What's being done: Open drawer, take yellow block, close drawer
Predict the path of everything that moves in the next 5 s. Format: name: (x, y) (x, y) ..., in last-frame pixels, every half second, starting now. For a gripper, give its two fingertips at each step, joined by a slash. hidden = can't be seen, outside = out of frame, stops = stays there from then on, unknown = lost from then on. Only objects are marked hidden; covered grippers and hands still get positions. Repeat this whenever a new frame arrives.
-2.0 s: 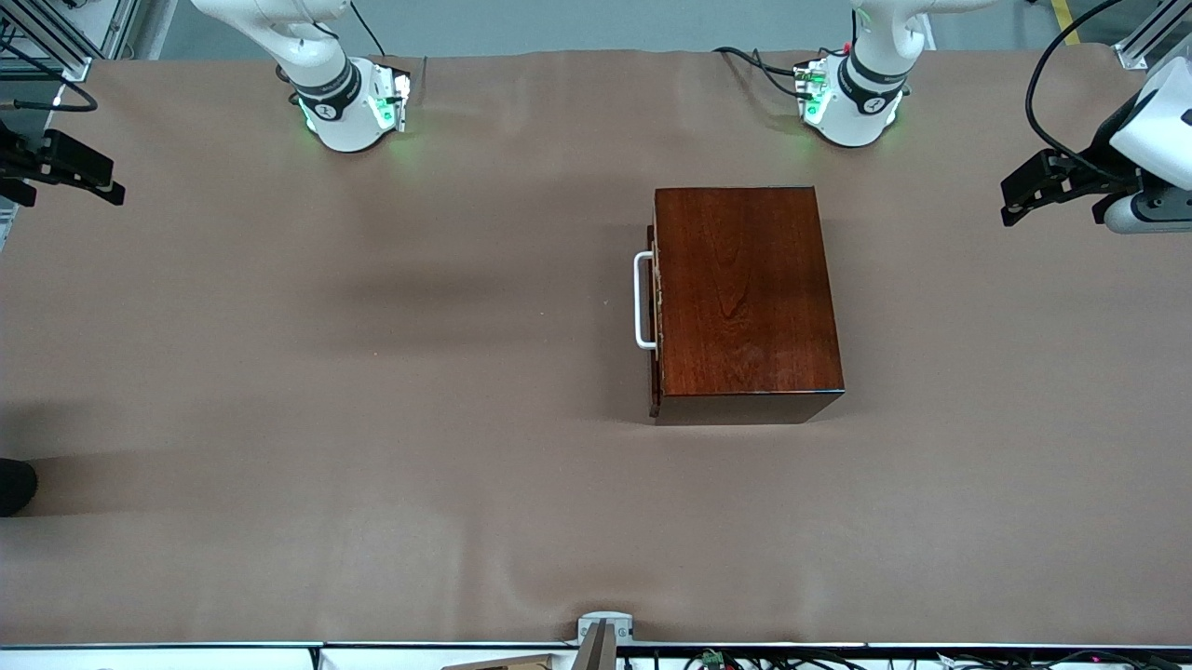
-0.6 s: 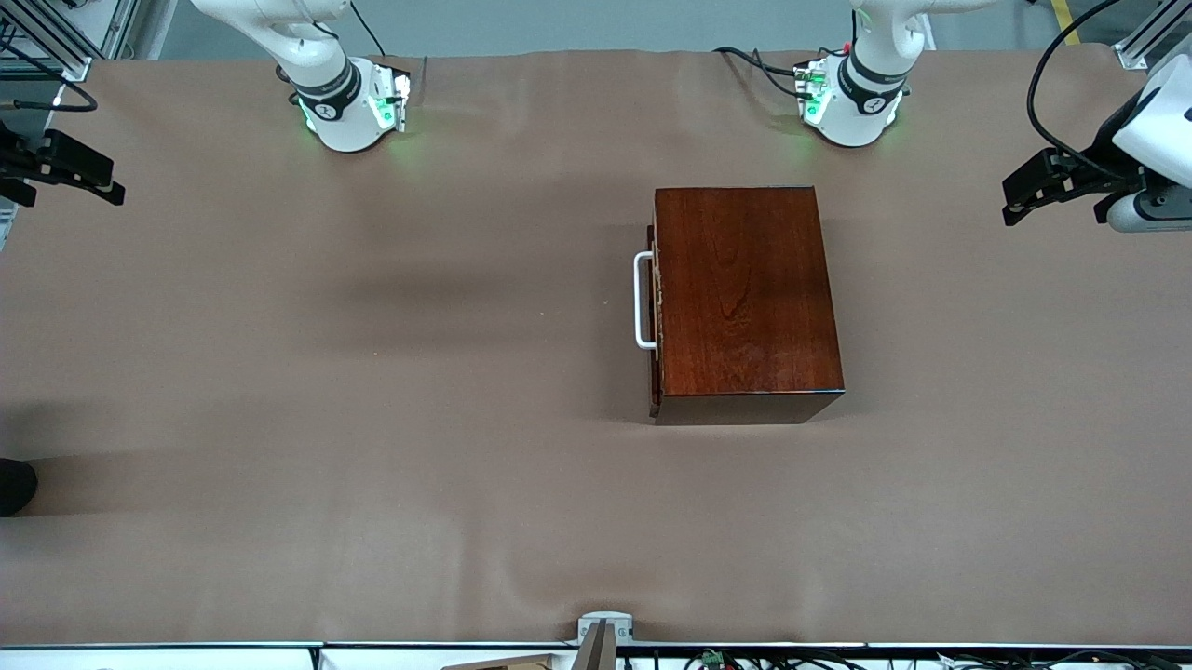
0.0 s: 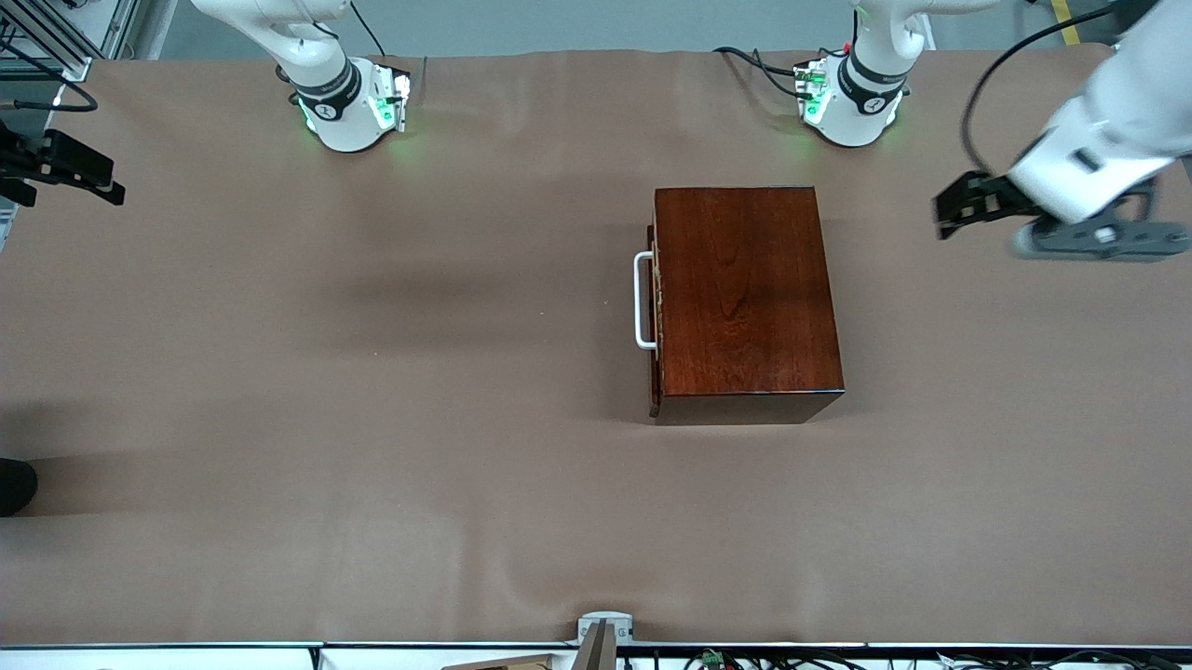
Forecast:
robot's left gripper: (948, 232)/(1029, 234) (801, 260)/(876, 260) (676, 284)/(745, 280) (593, 298)/(657, 285) (535, 304)/(593, 288) (520, 302)/(576, 285) (548, 304)/(601, 286) (574, 302)/(624, 289) (594, 297)/(642, 285) (603, 299)/(649, 289) (584, 306)/(632, 296)

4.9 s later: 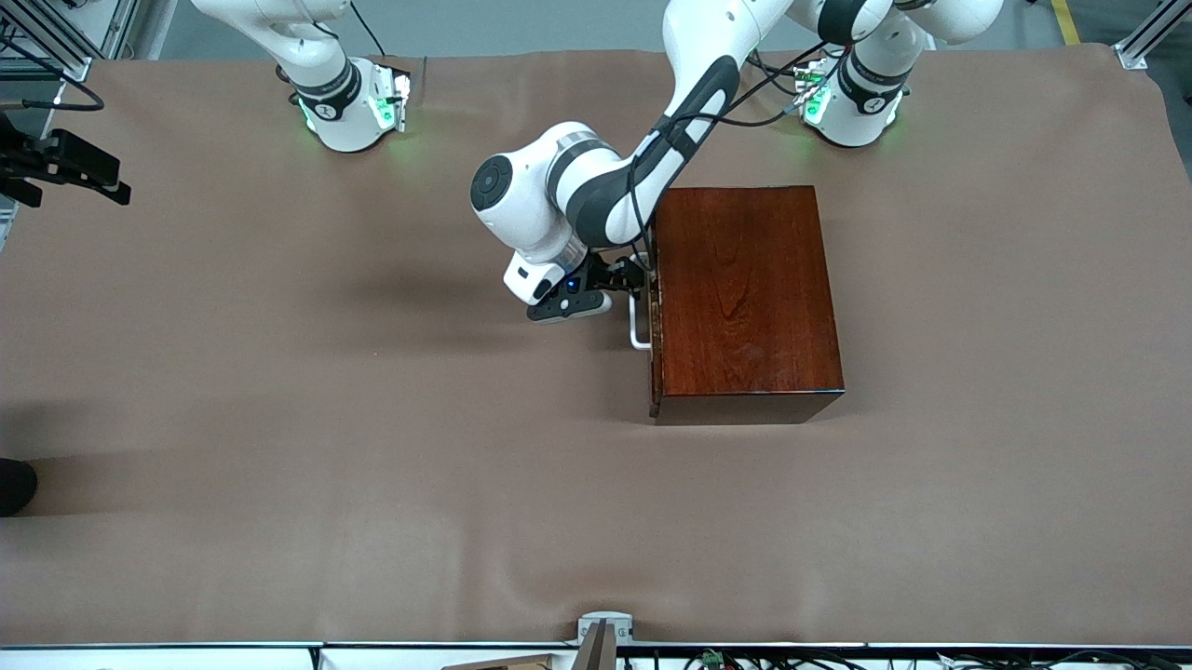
wooden drawer with white handle: (726, 303) (697, 303) (661, 303) (643, 303) (633, 303) stops
yellow block: hidden (656, 300) (621, 300) (602, 300) (592, 301) stops
robot's left gripper: (588, 305)/(634, 296) (556, 308)/(605, 296) (518, 310)/(568, 296) (499, 309)/(549, 294) (489, 305)/(539, 290) (498, 291)/(552, 271) (618, 271)/(683, 244) (792, 255)/(870, 231) (977, 247)/(1063, 232) (1028, 254)/(1112, 240) (1018, 252)/(1101, 240)
robot's right gripper: (43, 199)/(125, 197) (43, 199)/(125, 197) (43, 199)/(125, 197) (43, 199)/(126, 197) (43, 203)/(125, 202) (28, 227)/(113, 228) (24, 234)/(109, 237) (45, 255)/(126, 256) (120, 269)/(191, 281) (216, 254)/(270, 290) (291, 250)/(333, 299)

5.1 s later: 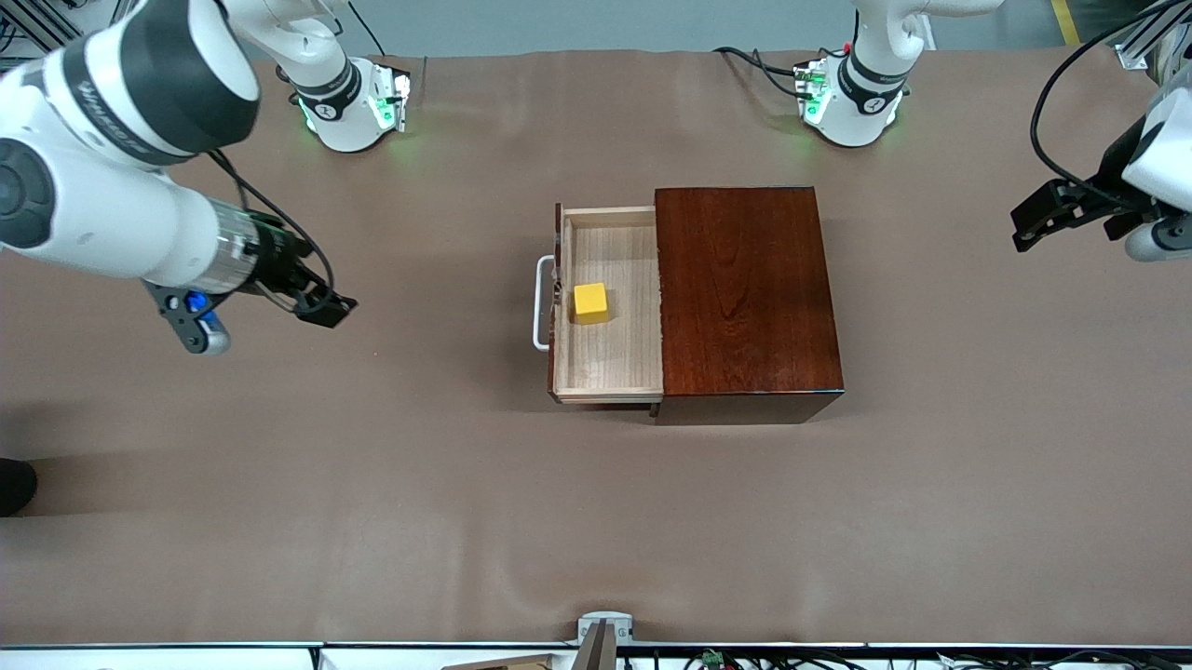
yellow block: (590, 301) (590, 301) (590, 301) (590, 301) (590, 301) (590, 301) (587, 305) (572, 318) (550, 332) (491, 348) (396, 369)
robot's left gripper: (1021, 246)/(1105, 234) (1011, 236)/(1096, 226) (1013, 232)/(1097, 222) (1017, 233)/(1102, 222) (1021, 236)/(1105, 225) (1022, 239)/(1106, 227) (1020, 239)/(1104, 228) (1017, 243)/(1101, 232) (983, 240)/(1066, 232) (839, 248)/(915, 242) (680, 252)/(748, 243)
robot's right gripper: (311, 252)/(349, 304) (405, 262)/(429, 321) (512, 271)/(525, 329) (568, 276)/(577, 331) (587, 271)/(595, 324) (591, 275)/(600, 325) (593, 287)/(598, 316) (581, 297)/(585, 328) (555, 310)/(557, 344) (490, 326)/(500, 359) (379, 359)/(394, 390)

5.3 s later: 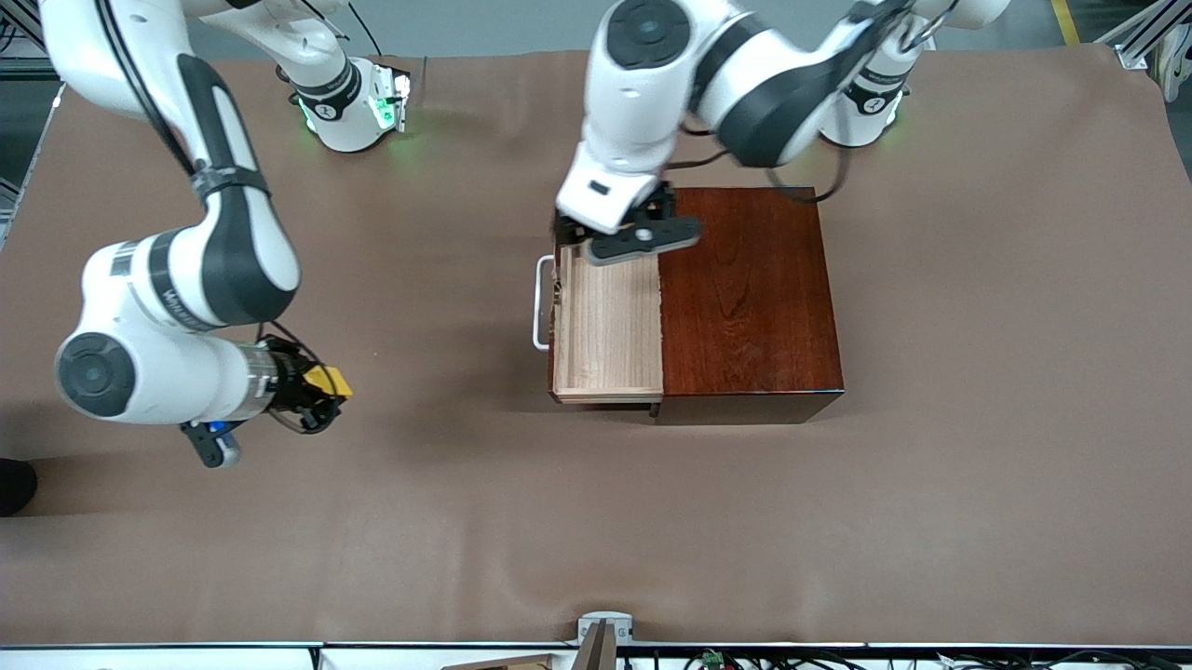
wooden drawer with white handle: (631, 303) (631, 303) (631, 303) (631, 303) (634, 303) (647, 303) (669, 303) (691, 303) (714, 303) (730, 303) (732, 303)
yellow block: (328, 383) (264, 389) (227, 386) (236, 382) (249, 376) stops
robot's left gripper: (575, 252)/(637, 238) (486, 288)/(536, 264) (474, 315)/(513, 287) (486, 326)/(521, 297) (492, 329)/(525, 298) (502, 330)/(534, 297) (533, 336)/(561, 299) (563, 336)/(588, 295) (592, 333)/(613, 289) (616, 336)/(634, 290) (618, 336)/(635, 290)
robot's right gripper: (319, 370)/(337, 399) (247, 376)/(273, 396) (206, 373)/(234, 383) (215, 373)/(243, 377) (239, 367)/(265, 370) (229, 365)/(269, 370) (190, 371)/(241, 375) (143, 343)/(203, 346) (113, 295)/(182, 294) (82, 262)/(158, 259) (72, 232)/(153, 227)

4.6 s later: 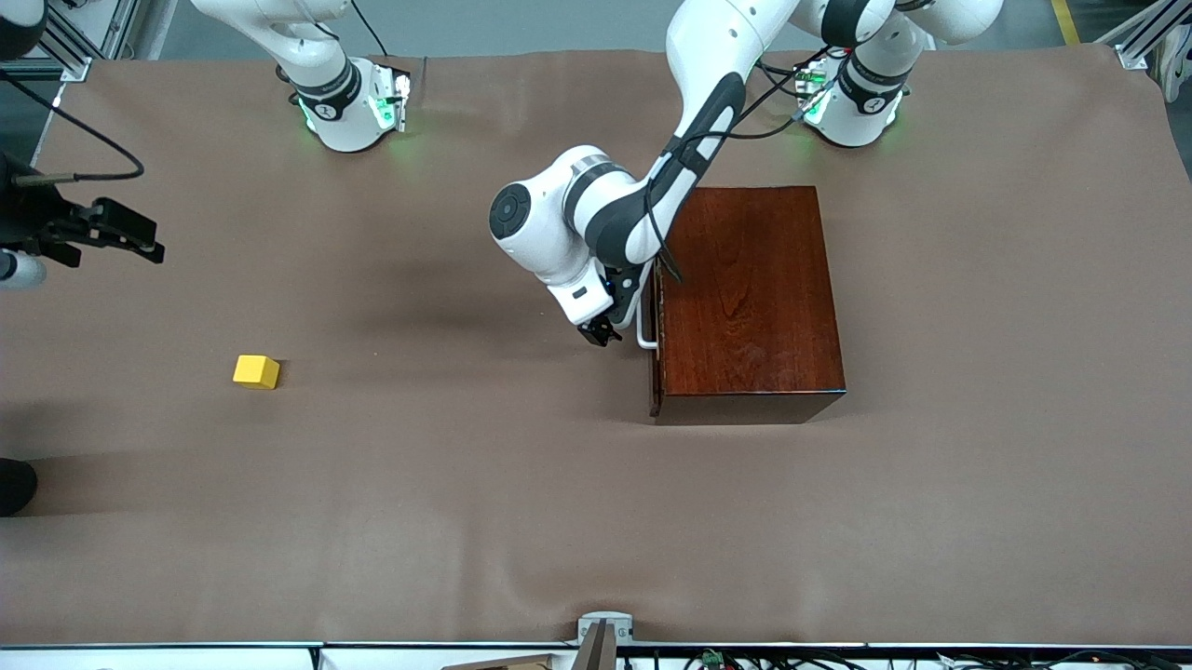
robot's left gripper: (617, 336)/(634, 290) (618, 336)/(634, 290) (591, 334)/(613, 289) (587, 314)/(626, 269) (694, 300)/(746, 255) (854, 267)/(919, 231) (958, 266)/(1035, 242) (1014, 240)/(1097, 235) (1008, 221)/(1092, 221) stops
robot's right gripper: (81, 259)/(158, 256) (68, 231)/(149, 226) (51, 227)/(135, 222) (58, 218)/(141, 214) stops

